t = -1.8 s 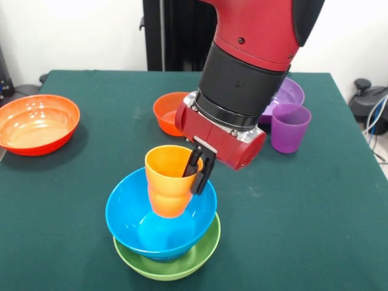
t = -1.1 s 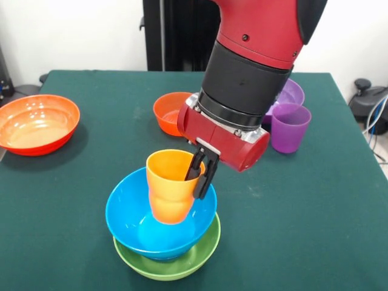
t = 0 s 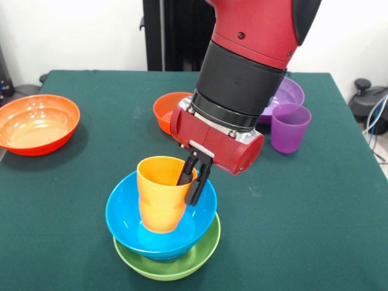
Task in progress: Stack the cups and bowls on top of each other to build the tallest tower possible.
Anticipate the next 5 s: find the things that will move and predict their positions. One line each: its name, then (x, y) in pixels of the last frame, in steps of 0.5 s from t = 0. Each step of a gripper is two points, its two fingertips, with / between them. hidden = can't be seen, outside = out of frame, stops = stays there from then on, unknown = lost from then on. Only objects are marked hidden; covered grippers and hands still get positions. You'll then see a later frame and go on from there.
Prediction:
yellow-orange plastic cup: (165, 192) (169, 192) (181, 191) (181, 192) (181, 192) (182, 195) (181, 194) (182, 190) (181, 185) (181, 183) (182, 182)
gripper: (186, 200)/(186, 200) (191, 199)/(191, 199) (203, 198)/(203, 198) (204, 200)/(204, 200) (204, 199)/(204, 199) (203, 201)/(203, 201) (203, 202)/(203, 202) (202, 197)/(202, 197) (202, 192)/(202, 192) (202, 190)/(202, 190) (203, 188)/(203, 188)

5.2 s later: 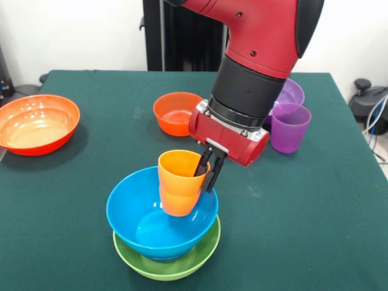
yellow-orange plastic cup: (182, 181) (178, 182) (172, 184) (172, 186) (171, 186) (165, 186) (152, 186) (149, 184) (149, 179) (149, 177) (151, 176)
gripper: (203, 188)/(203, 188) (199, 188)/(199, 188) (192, 190)/(192, 190) (192, 192)/(192, 192) (192, 192)/(192, 192) (186, 192)/(186, 192) (173, 192)/(173, 192) (167, 191)/(167, 191) (168, 186)/(168, 186) (168, 184)/(168, 184) (169, 183)/(169, 183)

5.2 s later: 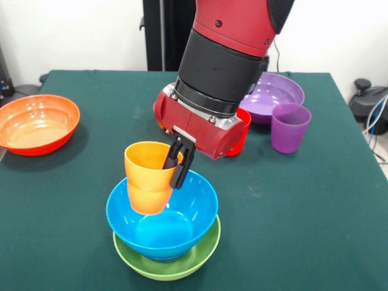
yellow-orange plastic cup: (152, 176) (153, 176) (154, 176) (154, 176) (155, 179) (157, 182) (159, 183) (164, 184) (166, 186) (167, 189) (167, 189)
gripper: (172, 184)/(172, 184) (173, 183)/(173, 183) (174, 183)/(174, 183) (174, 183)/(174, 183) (176, 186)/(176, 186) (179, 188)/(179, 188) (181, 189)/(181, 189) (187, 190)/(187, 190) (188, 192)/(188, 192) (188, 196)/(188, 196) (188, 196)/(188, 196)

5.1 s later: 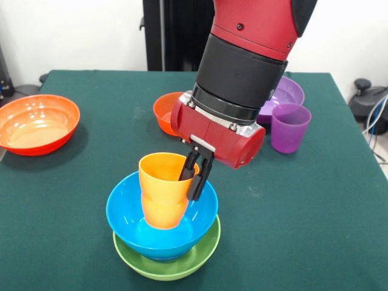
yellow-orange plastic cup: (167, 189) (166, 189) (154, 191) (151, 194) (161, 198) (182, 202) (192, 203) (191, 202) (192, 201) (192, 199) (190, 193)
gripper: (188, 196)/(188, 196) (187, 196)/(187, 196) (175, 198)/(175, 198) (165, 200)/(165, 200) (179, 204)/(179, 204) (207, 208)/(207, 208) (214, 208)/(214, 208) (212, 207)/(212, 207) (213, 207)/(213, 207) (215, 206)/(215, 206) (209, 202)/(209, 202)

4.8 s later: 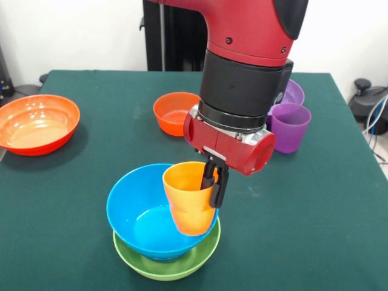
yellow-orange plastic cup: (191, 196) (186, 187) (181, 180) (181, 179) (176, 178) (149, 171) (139, 169) (162, 180) (190, 192) (197, 189) (194, 180)
gripper: (210, 203)/(210, 203) (204, 193)/(204, 193) (200, 188)/(200, 188) (200, 188)/(200, 188) (196, 187)/(196, 187) (167, 181)/(167, 181) (156, 179)/(156, 179) (181, 194)/(181, 194) (216, 210)/(216, 210) (226, 204)/(226, 204) (215, 194)/(215, 194)

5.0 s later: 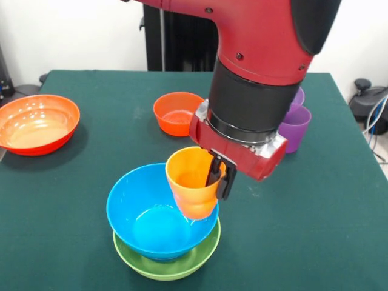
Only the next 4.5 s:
yellow-orange plastic cup: (195, 181) (184, 172) (184, 165) (186, 162) (184, 164) (164, 166) (149, 161) (159, 163) (173, 167) (180, 169)
gripper: (217, 194)/(217, 194) (206, 184)/(206, 184) (205, 178)/(205, 178) (206, 175)/(206, 175) (205, 177)/(205, 177) (186, 180)/(186, 180) (168, 172)/(168, 172) (171, 172)/(171, 172) (197, 180)/(197, 180) (201, 181)/(201, 181)

